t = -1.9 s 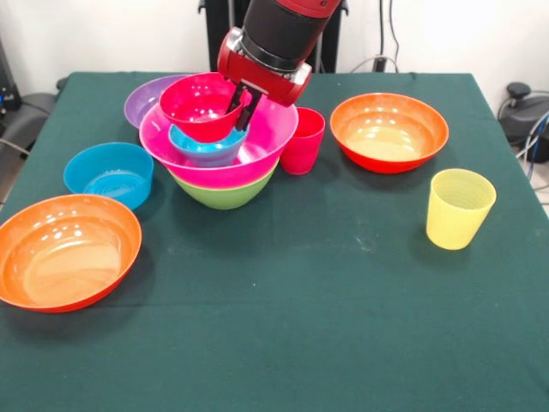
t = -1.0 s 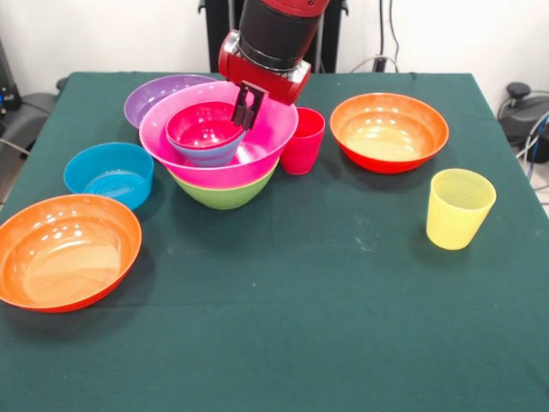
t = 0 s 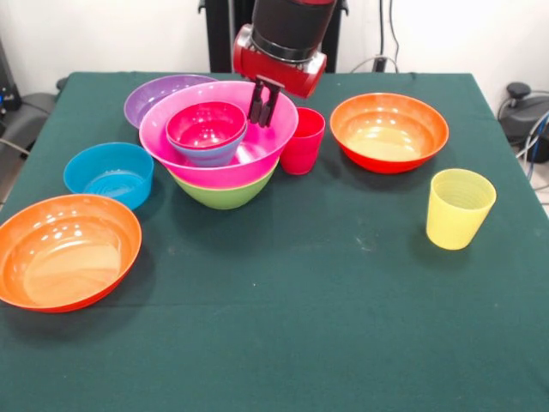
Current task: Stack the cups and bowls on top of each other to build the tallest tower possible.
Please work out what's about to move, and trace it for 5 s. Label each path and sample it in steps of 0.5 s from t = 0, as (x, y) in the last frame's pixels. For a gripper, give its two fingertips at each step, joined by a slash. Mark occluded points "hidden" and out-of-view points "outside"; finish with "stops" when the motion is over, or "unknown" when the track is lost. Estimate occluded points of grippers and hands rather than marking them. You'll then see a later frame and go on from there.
gripper: (261, 125)/(261, 125) (260, 119)/(260, 119) (273, 122)/(252, 113) (278, 123)/(247, 112) (277, 122)/(246, 110) (279, 118)/(246, 106) (286, 121)/(251, 109) (289, 137)/(253, 124) (286, 173)/(251, 161) (275, 196)/(242, 184) (263, 195)/(230, 182)

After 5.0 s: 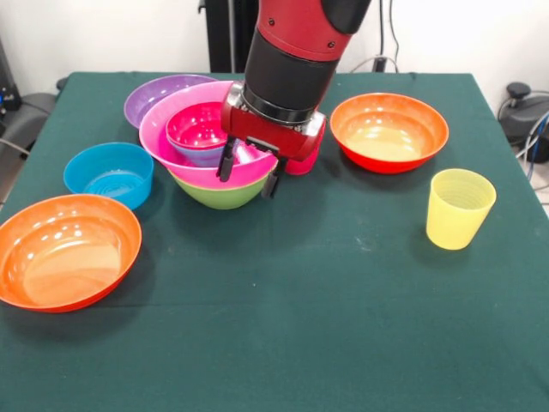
gripper: (263, 195)/(231, 182) (248, 193)/(215, 179) (228, 202)/(193, 186) (207, 221)/(170, 203) (204, 242)/(167, 225) (191, 271)/(154, 255) (175, 283)/(139, 267) (157, 281)/(122, 265) (138, 280)/(103, 263) (130, 281)/(95, 264) (139, 285)/(104, 269)

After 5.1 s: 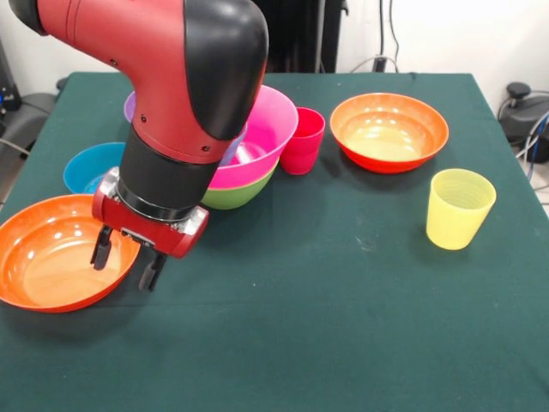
gripper: (142, 287)/(107, 270) (158, 291)/(124, 275) (160, 289)/(127, 273) (156, 283)/(123, 268) (141, 278)/(109, 263) (145, 278)/(114, 264) (157, 279)/(127, 265) (161, 280)/(131, 266) (159, 280)/(130, 267) (155, 278)/(125, 265) (148, 274)/(118, 261)

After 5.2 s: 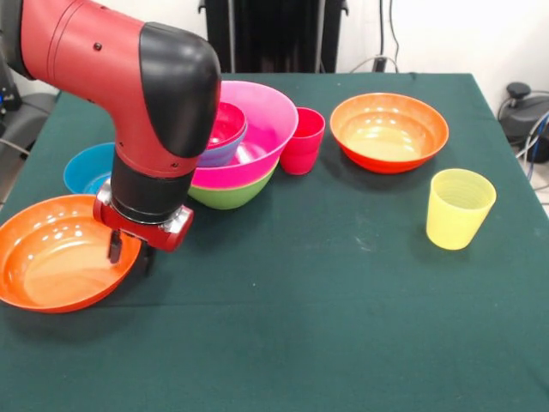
wide orange bowl: (63, 253) (56, 252) (46, 250) (46, 250) (47, 248) (50, 244) (51, 235) (51, 205) (49, 181) (48, 166) (55, 156)
gripper: (146, 274)/(118, 262) (113, 267)/(112, 266) (111, 264)/(111, 264) (111, 264)/(111, 264) (111, 263)/(111, 263) (115, 260)/(115, 260) (115, 254)/(115, 254) (116, 225)/(116, 225) (117, 197)/(117, 197) (115, 182)/(115, 182) (122, 173)/(122, 173)

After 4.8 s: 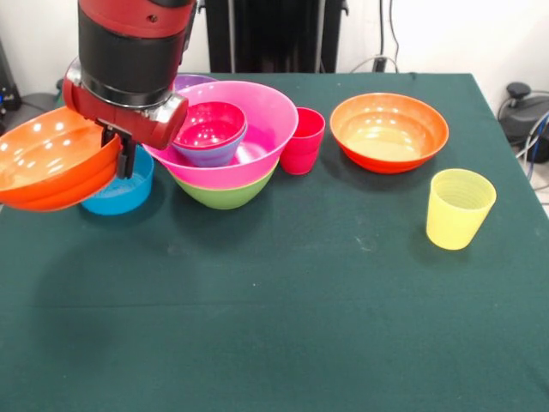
wide orange bowl: (49, 158) (64, 154) (82, 149) (87, 142) (105, 134) (135, 125) (162, 117) (170, 110) (172, 100) (173, 91) (172, 84)
gripper: (118, 175)/(118, 175) (136, 171)/(136, 171) (156, 166)/(156, 166) (161, 158)/(161, 158) (179, 152)/(179, 152) (213, 141)/(213, 141) (238, 133)/(238, 133) (243, 126)/(243, 126) (243, 118)/(243, 118) (244, 110)/(244, 110) (242, 104)/(242, 104)

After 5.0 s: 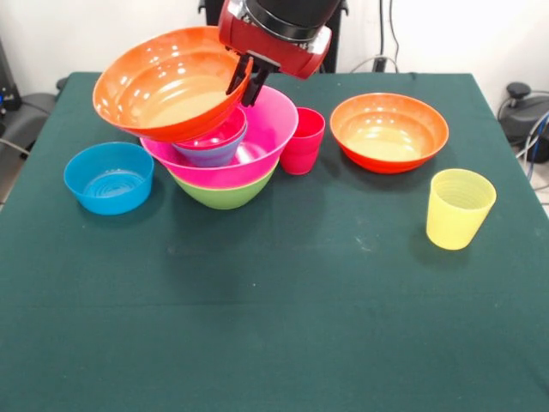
wide orange bowl: (172, 84) (179, 80) (185, 77) (193, 75) (196, 73) (195, 75) (187, 83) (183, 89) (180, 93) stops
gripper: (242, 104)/(242, 104) (246, 99)/(246, 99) (248, 96)/(248, 96) (257, 93)/(257, 93) (259, 92)/(259, 92) (258, 94)/(258, 94) (250, 103)/(250, 103) (243, 112)/(243, 112) stops

